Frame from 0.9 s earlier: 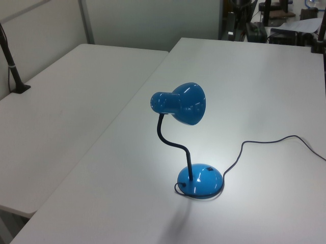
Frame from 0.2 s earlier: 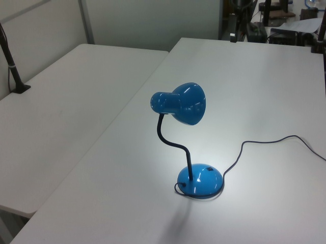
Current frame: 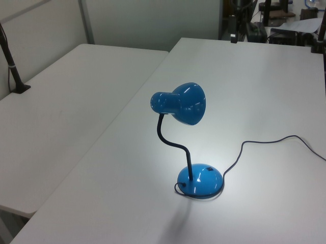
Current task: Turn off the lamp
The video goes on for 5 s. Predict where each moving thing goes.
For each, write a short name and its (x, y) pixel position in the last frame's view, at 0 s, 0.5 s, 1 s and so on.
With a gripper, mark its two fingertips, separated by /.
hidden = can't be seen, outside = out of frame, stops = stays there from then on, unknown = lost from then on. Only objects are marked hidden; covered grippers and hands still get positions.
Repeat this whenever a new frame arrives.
gripper: (243, 32)/(235, 42) (238, 41)/(238, 41) (228, 57)/(228, 57) (221, 103)/(221, 103) (219, 134)/(219, 134) (215, 144)/(215, 145) (214, 154)/(214, 154) (217, 164)/(217, 164) (217, 167)/(218, 168) (214, 164)/(214, 165) (214, 167)/(214, 167)

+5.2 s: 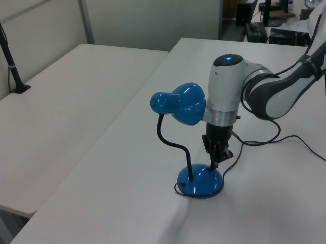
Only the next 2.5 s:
gripper: (214, 167)/(214, 167) (229, 140)/(229, 140) (233, 82)/(233, 82) (235, 55)/(234, 57) (239, 45)/(232, 56) (244, 35)/(235, 45)

